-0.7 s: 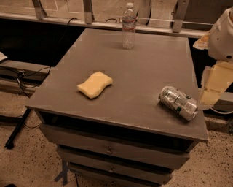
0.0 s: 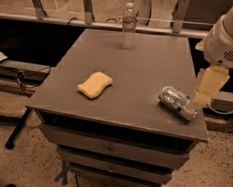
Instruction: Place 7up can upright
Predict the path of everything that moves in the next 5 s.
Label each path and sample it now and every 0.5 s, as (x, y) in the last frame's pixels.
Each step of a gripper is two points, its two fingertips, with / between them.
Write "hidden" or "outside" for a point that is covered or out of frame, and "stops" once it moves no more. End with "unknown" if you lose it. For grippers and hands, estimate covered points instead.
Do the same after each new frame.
silver 7up can: (178, 103) (179, 103) (179, 103) (180, 103) (178, 104) (182, 103) (171, 90) (153, 73) (143, 67) (143, 66) (149, 67)
robot gripper with yellow fingers: (194, 106)/(197, 47) (181, 110)/(190, 59) (168, 113)/(182, 71) (157, 116)/(176, 82) (154, 115)/(174, 87) (160, 108)/(174, 90) (151, 93)/(161, 78) (133, 77)/(143, 61) (127, 69)/(137, 53) (128, 67)/(139, 49) (137, 68)/(146, 50)

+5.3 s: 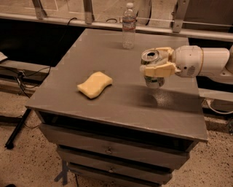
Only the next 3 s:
silver 7up can: (153, 69) (156, 73) (159, 77) stops
robot gripper with yellow fingers: (142, 69)/(150, 51) (146, 72)/(153, 55) (150, 76)/(157, 60) (155, 80)/(162, 61) (161, 88)/(166, 59) (186, 83)/(191, 44) (212, 79)/(217, 30)

